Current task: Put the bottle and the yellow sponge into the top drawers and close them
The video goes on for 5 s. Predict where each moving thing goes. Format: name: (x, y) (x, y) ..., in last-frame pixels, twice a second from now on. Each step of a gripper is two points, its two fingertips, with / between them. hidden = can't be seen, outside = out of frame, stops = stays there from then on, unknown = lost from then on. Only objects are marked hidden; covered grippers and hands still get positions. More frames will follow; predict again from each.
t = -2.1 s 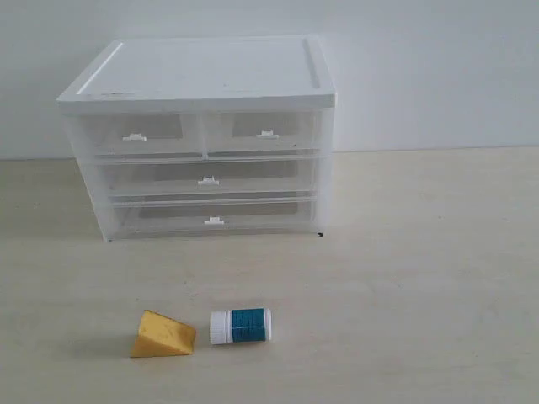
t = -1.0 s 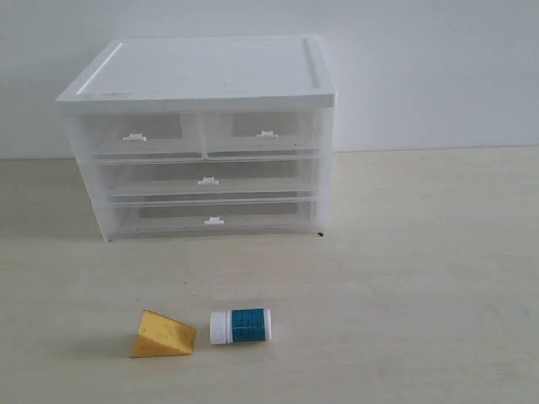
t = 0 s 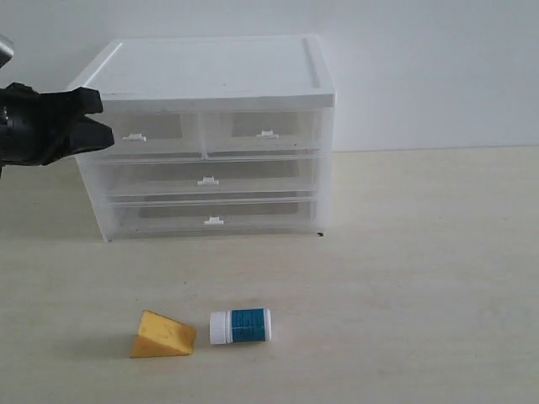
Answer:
robot's left gripper: (112, 139)/(115, 138) (100, 129)/(103, 128) (106, 135)/(109, 134) (108, 135)/(111, 135) (109, 136)/(112, 135) (109, 136)/(112, 135) (112, 136)/(114, 136) (112, 136)/(114, 136) (112, 136)/(115, 136) (106, 135)/(109, 135) (107, 135)/(110, 135)
robot's right gripper: outside outside outside outside outside outside outside outside (355, 108)/(355, 108) (258, 127)/(265, 162) (259, 124)/(268, 156)

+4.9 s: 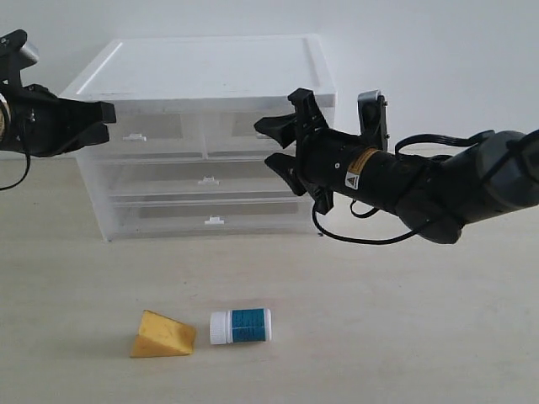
small clear plastic drawer: (263, 128) (263, 128) (263, 128) (261, 128) (261, 128) (261, 128) (261, 128) (259, 129) (259, 140) (261, 155) (261, 158)
robot's left gripper: (106, 135)/(108, 134) (103, 140)/(131, 133) (117, 141)/(150, 132) (122, 136)/(157, 134) (123, 136)/(158, 134) (123, 136)/(158, 134) (123, 136)/(158, 134) (122, 136)/(157, 134) (126, 143)/(160, 142) stops
robot's right gripper: (258, 123)/(267, 156) (259, 123)/(269, 154) (259, 122)/(270, 153) (259, 122)/(271, 153) (264, 122)/(277, 152) (259, 127)/(266, 142) (260, 135)/(262, 138) (253, 140)/(254, 141) (253, 155)/(254, 157) (256, 176)/(256, 178) (249, 186)/(250, 187)

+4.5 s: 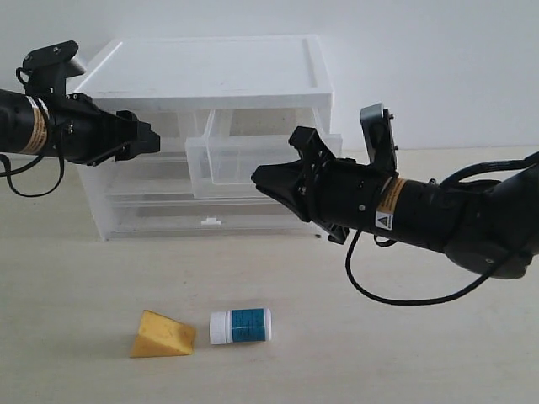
white bottle with teal label: (241, 326) (241, 326) (241, 326) (241, 326) (241, 326) (240, 326) (234, 329) (232, 331) (230, 333) (234, 328) (236, 327)
robot's right gripper: (256, 176)/(256, 178) (249, 186)/(250, 187) (220, 201)/(239, 225) (221, 310)/(246, 301) (218, 348)/(242, 314) (225, 331)/(247, 293) (227, 351)/(248, 313) (222, 350)/(244, 313) (218, 343)/(241, 307) (221, 353)/(244, 315) (233, 349)/(250, 325)

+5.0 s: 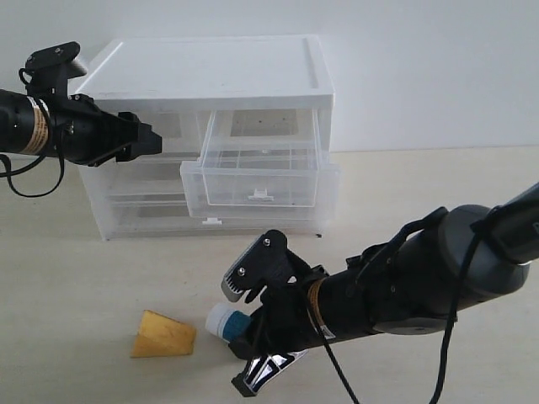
white bottle with teal label: (236, 327) (227, 308) (218, 290) (217, 211) (223, 91) (250, 101) (272, 117) (273, 161) hidden hidden (273, 170)
robot's right gripper: (233, 349)/(250, 325) (233, 350)/(250, 327) (219, 324)/(238, 300) (204, 246)/(227, 222) (216, 117)/(244, 99) (234, 124)/(261, 108) (260, 131)/(287, 120) (254, 132)/(300, 120) (254, 151)/(307, 139) (234, 214)/(291, 195) (247, 223)/(298, 210)

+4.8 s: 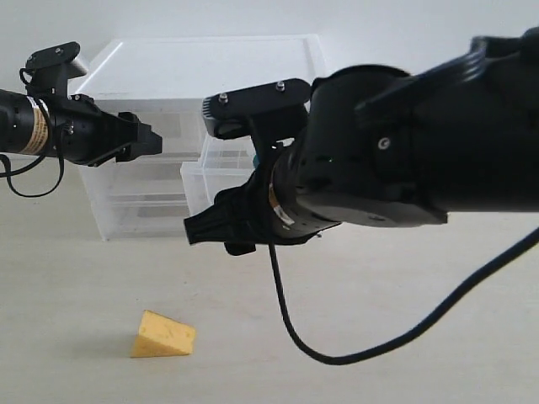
small clear plastic drawer: (261, 165) (262, 151) (262, 138) (263, 128) (263, 128) (263, 128) (263, 128) (263, 128) (265, 128) (276, 130) (278, 130)
small clear plastic drawer: (138, 131) (138, 131) (138, 131) (138, 131) (138, 131) (138, 131) (139, 131) (140, 131) (142, 131) (154, 141) (154, 142)
white plastic drawer cabinet: (200, 137) (200, 137) (200, 137) (200, 137) (200, 137) (200, 137) (201, 137) (202, 137) (204, 137) (213, 141) (214, 141)
robot's left gripper: (131, 145)/(164, 144) (131, 145)/(165, 144) (132, 146)/(165, 144) (132, 146)/(165, 144) (132, 146)/(165, 144) (132, 146)/(165, 144) (133, 145)/(166, 144) (132, 145)/(166, 144) (135, 145)/(167, 147) (141, 152)/(176, 147) (108, 143)/(129, 121)
robot's right gripper: (233, 226)/(287, 210) (242, 197)/(292, 189) (235, 150)/(279, 149) (235, 124)/(279, 123) (244, 120)/(289, 118) (277, 150)/(277, 150) (251, 132)/(268, 129) (230, 136)/(272, 129) (231, 138)/(273, 130) (234, 139)/(276, 130) (232, 145)/(274, 136)

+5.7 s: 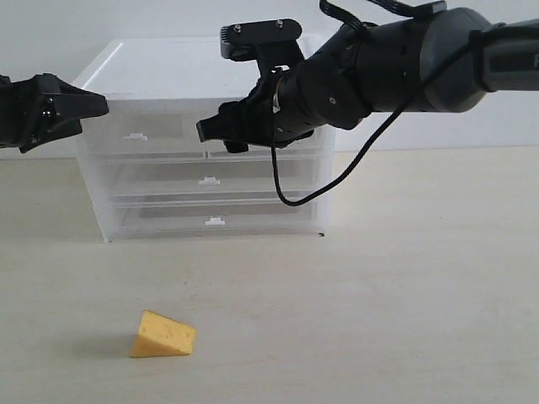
robot's left gripper: (83, 123)/(107, 103) (98, 116)/(112, 91) (107, 149)/(118, 117) (113, 164)/(122, 132) (114, 163)/(123, 130) (129, 163)/(135, 129) (135, 159)/(136, 125) (135, 152)/(135, 124) (136, 142)/(136, 134) (137, 141)/(138, 138) (140, 153)/(140, 150)
robot's right gripper: (227, 137)/(268, 128) (238, 130)/(281, 121) stops

